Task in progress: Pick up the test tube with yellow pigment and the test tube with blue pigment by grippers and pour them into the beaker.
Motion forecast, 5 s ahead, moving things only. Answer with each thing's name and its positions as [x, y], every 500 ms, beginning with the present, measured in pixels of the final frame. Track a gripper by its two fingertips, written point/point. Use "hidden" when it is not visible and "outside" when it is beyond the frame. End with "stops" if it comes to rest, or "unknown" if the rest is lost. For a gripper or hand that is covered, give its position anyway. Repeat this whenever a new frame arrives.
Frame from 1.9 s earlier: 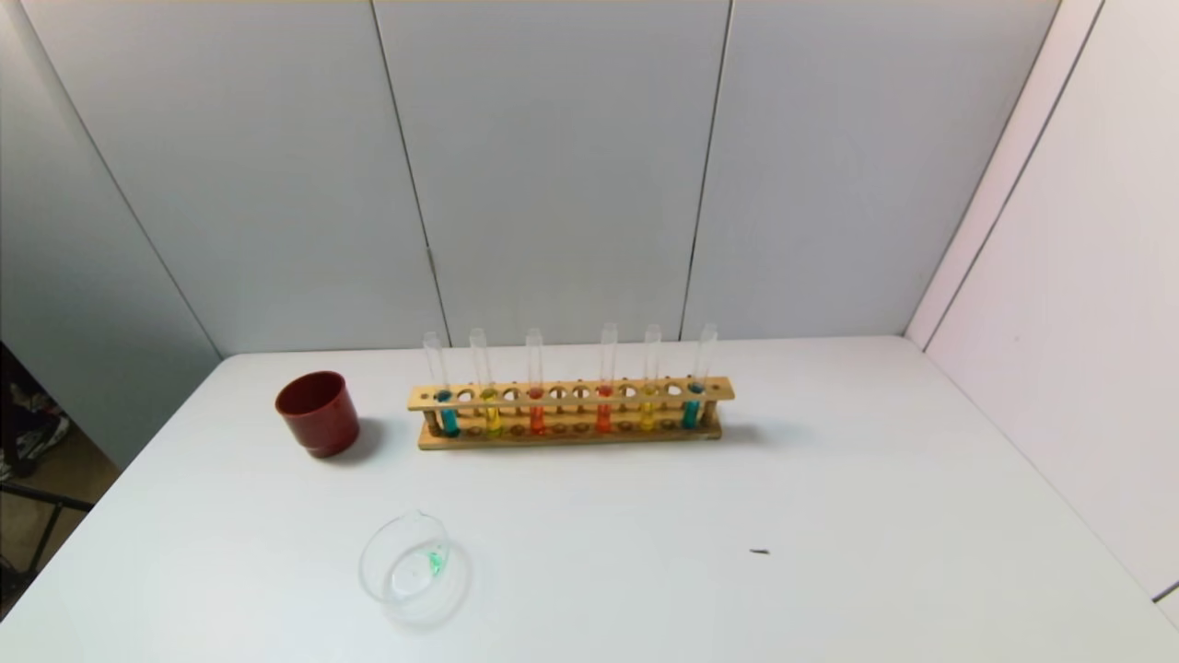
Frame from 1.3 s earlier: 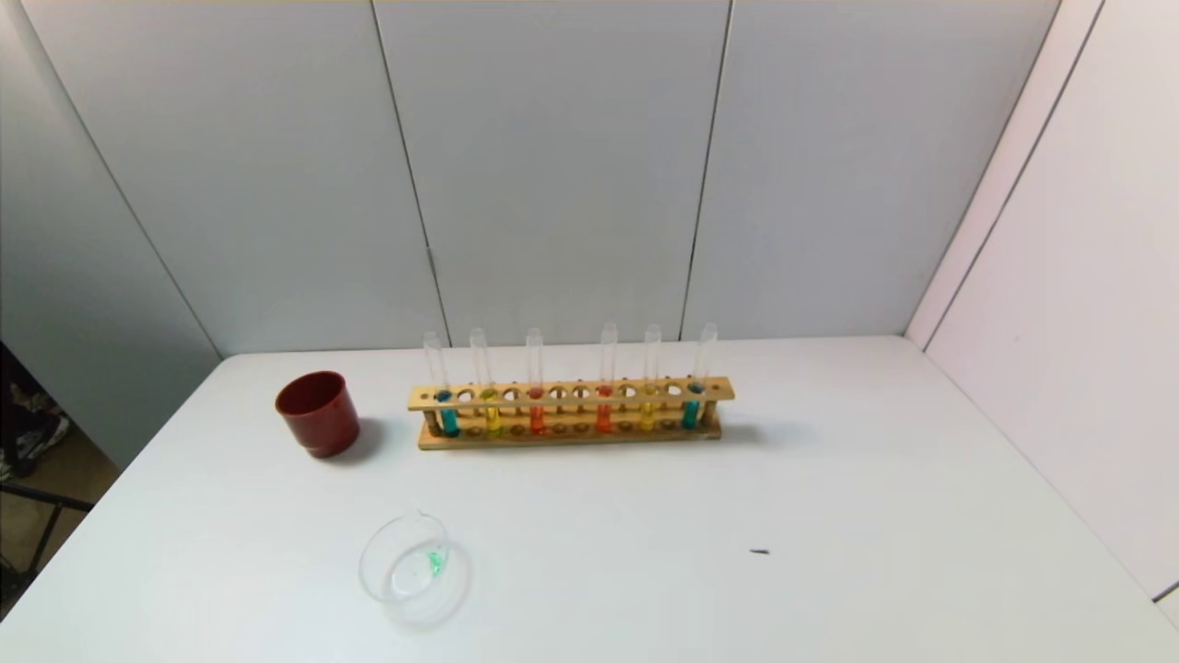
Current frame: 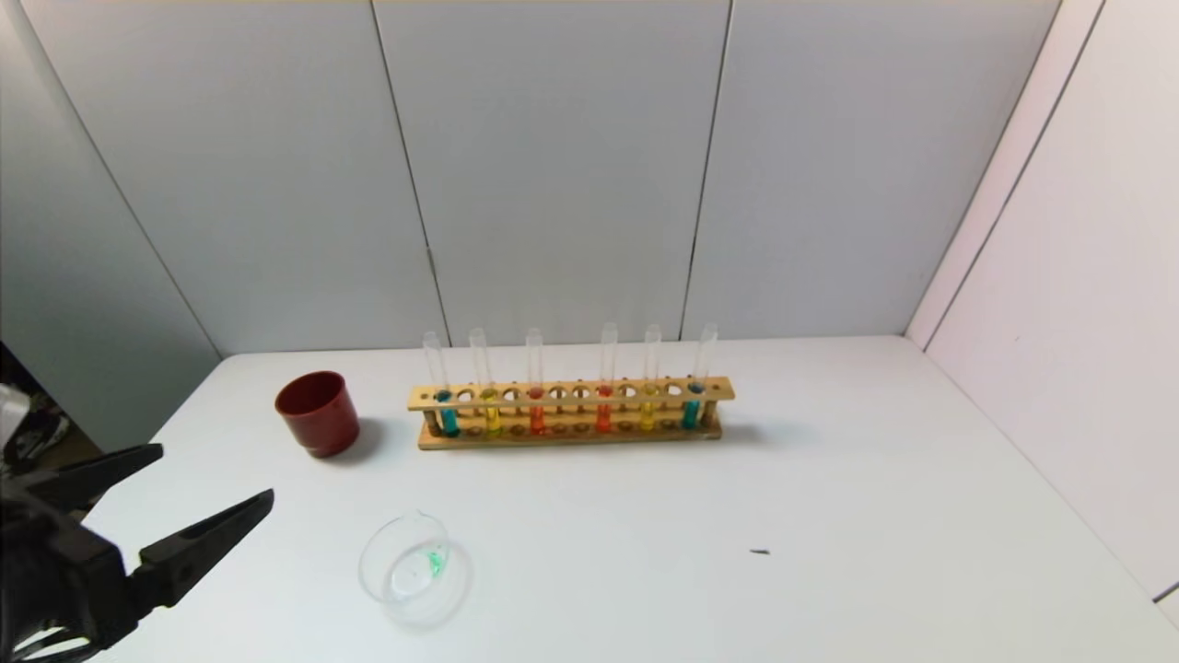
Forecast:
test tube with blue pigment: [442, 385] [442, 385] [442, 385] [442, 385] [442, 385] [442, 385] [440, 385] [439, 385] [438, 385] [435, 376] [427, 348]
robot's left gripper: [173, 460]/[271, 500] [296, 412]/[386, 437] [355, 389]/[439, 404] [385, 382]/[462, 394] [385, 372]/[458, 381] [396, 362]/[467, 370] [403, 354]/[470, 361] [429, 360]/[450, 363] [435, 363]/[447, 364] [432, 354]/[444, 356] [426, 331]/[438, 332]

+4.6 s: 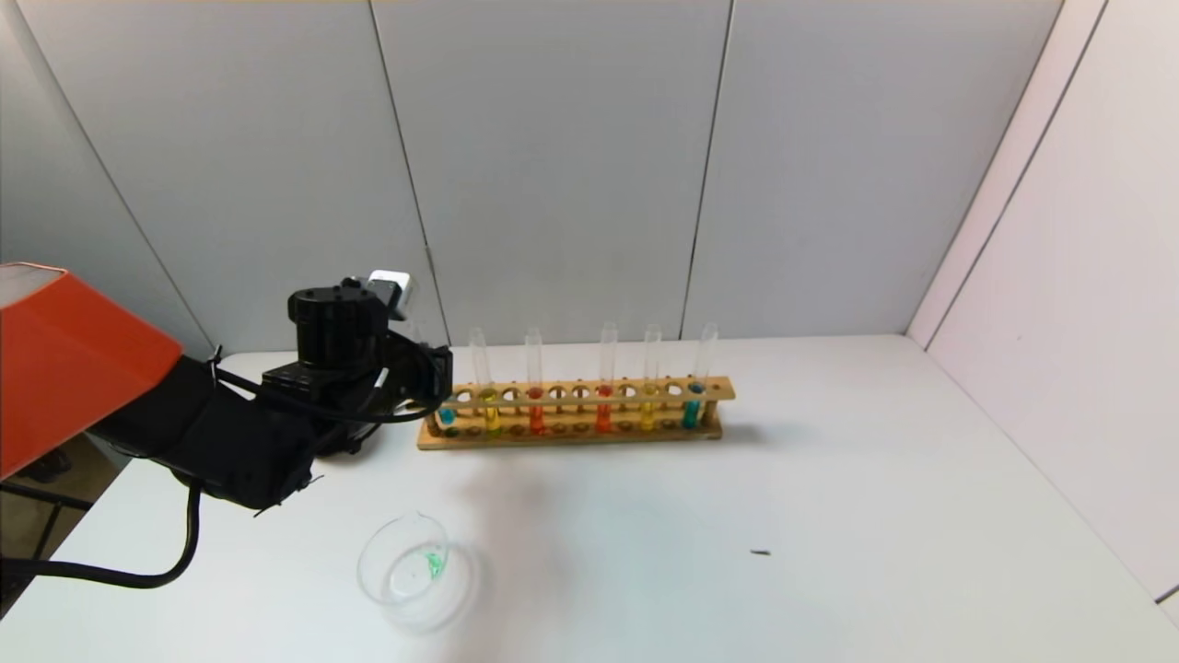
test tube with blue pigment: [433, 372] [425, 342] [411, 313] [363, 321] [292, 409] [257, 475] [250, 511] [268, 540] [290, 561] [305, 577] [304, 589]
robot's left gripper: [431, 350]/[443, 351] [424, 322]/[436, 324] [410, 287]/[423, 288] [370, 286]/[384, 288] [294, 370]/[311, 372] [249, 478]/[267, 484] [259, 492]/[274, 500] [298, 502]/[310, 512] [331, 519]/[341, 531] [350, 536]/[357, 550] [343, 550]/[348, 565]

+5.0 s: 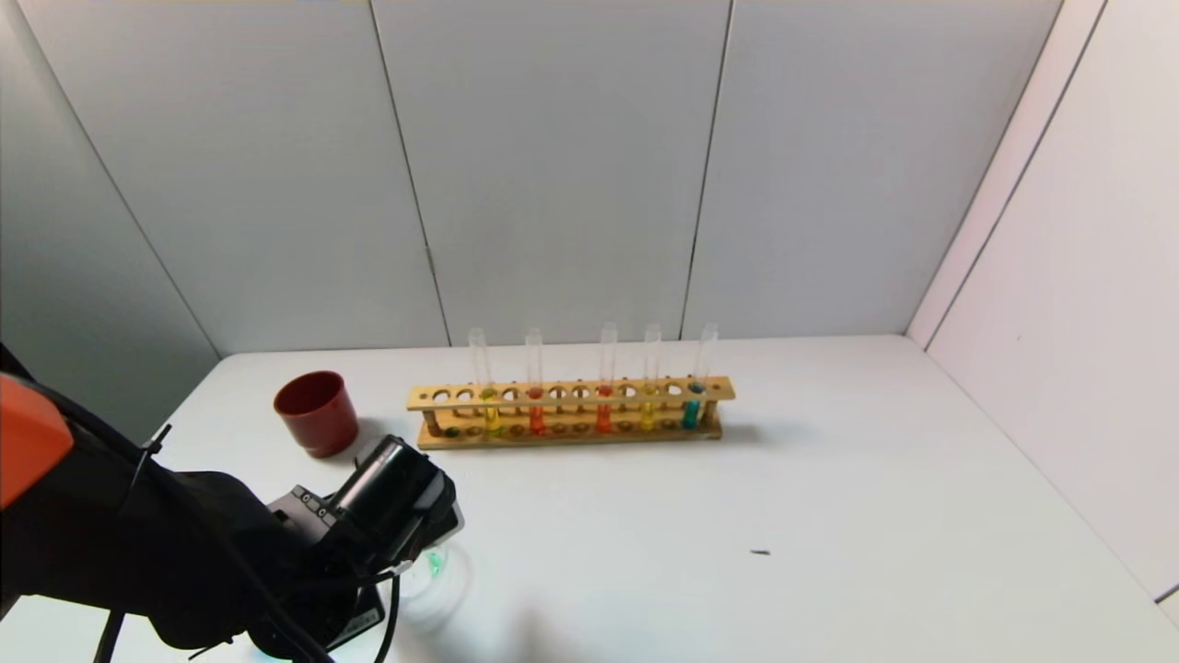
test tube with blue pigment: [304, 589] [301, 584] [290, 595] [295, 592] [289, 587] [285, 584] [282, 580] [277, 574] [273, 567] stops
robot's left gripper: [343, 550]/[348, 565] [337, 555]/[342, 571] [324, 574]/[327, 591] [331, 570]/[333, 588] [325, 569]/[326, 586] [322, 568]/[322, 586] [327, 565]/[328, 583] [316, 558]/[315, 576] stops

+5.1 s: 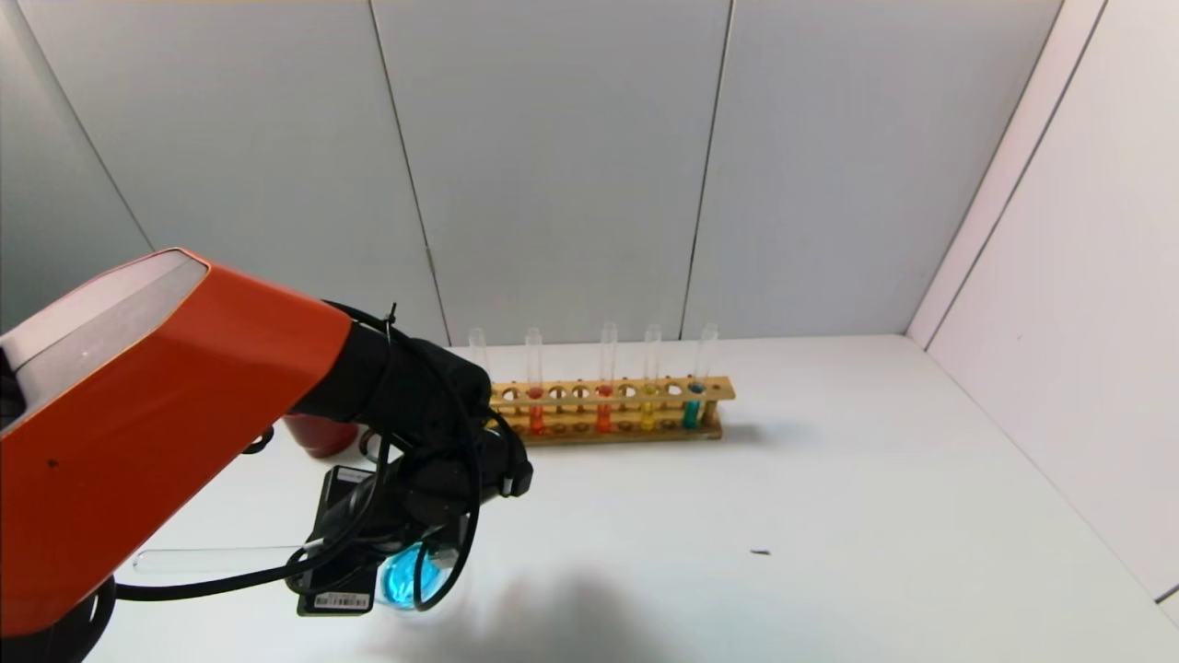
test tube with blue pigment: [273, 558] [273, 558] [267, 573] [257, 546] [249, 429] [262, 342] [281, 313] [297, 319] [306, 339] [311, 357] [314, 373]
robot's left gripper: [311, 555]/[307, 573] [311, 555]/[307, 574] [311, 564]/[315, 581] [301, 512]/[315, 524] [275, 380]/[293, 384] [267, 306]/[284, 307] [286, 293]/[300, 293] [300, 297]/[314, 297] [306, 316]/[319, 316] [314, 341]/[327, 341] [309, 355]/[329, 356]

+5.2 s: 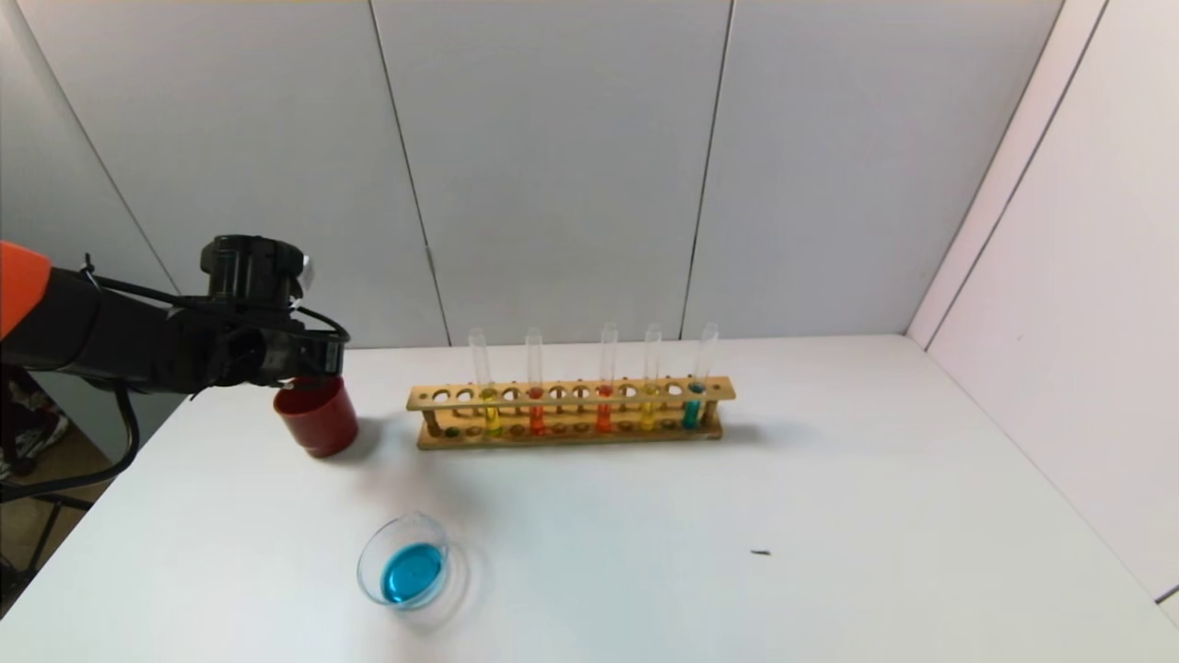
robot's left gripper: [297, 356]/[336, 356] [274, 364]/[359, 367] [314, 386]/[409, 383] [378, 388]/[470, 387] [421, 380]/[506, 380] [440, 364]/[521, 365] [445, 351]/[523, 352] [451, 357]/[523, 358] [474, 360]/[495, 361] [478, 359]/[490, 359] [476, 342]/[488, 343]

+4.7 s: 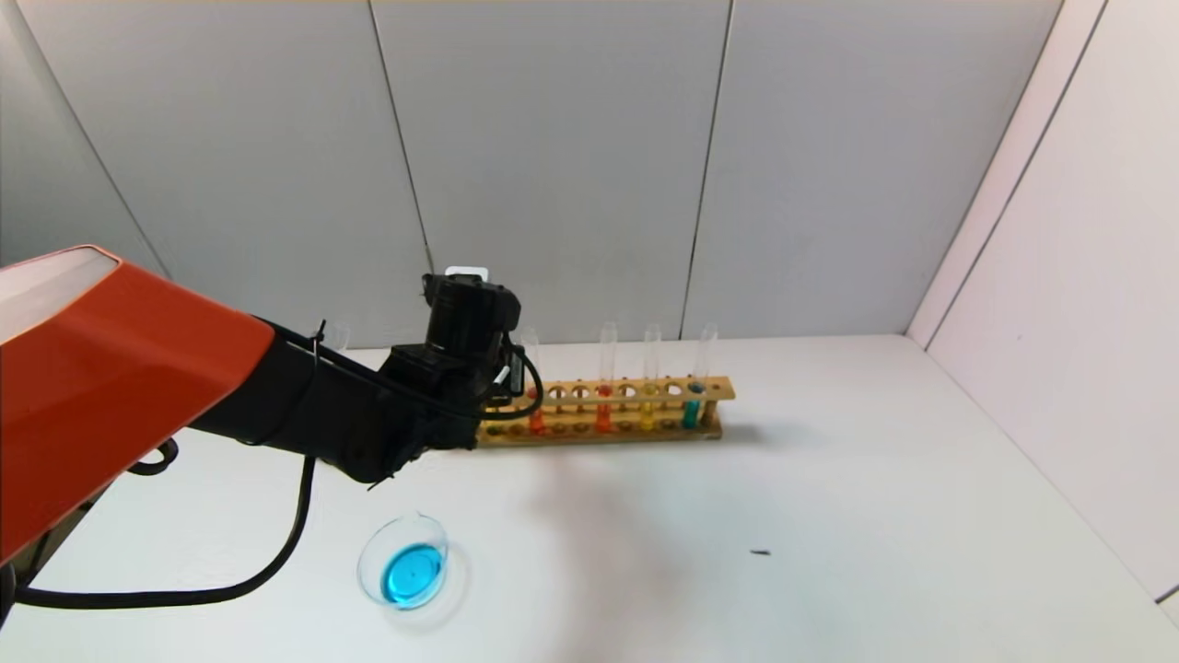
test tube with yellow pigment: [484, 372] [482, 354] [479, 333] [435, 342] [391, 351] [348, 363] [314, 421] [279, 479] [254, 521] hidden hidden
robot's left gripper: [478, 355]/[490, 355] [474, 331]/[487, 331] [472, 312]/[484, 312] [468, 281]/[480, 281] [426, 261]/[441, 262] [349, 329]/[366, 331] [274, 403]/[293, 407] [270, 456]/[286, 464] [295, 484]/[307, 496] [315, 509]/[323, 523] [315, 539]/[319, 555]

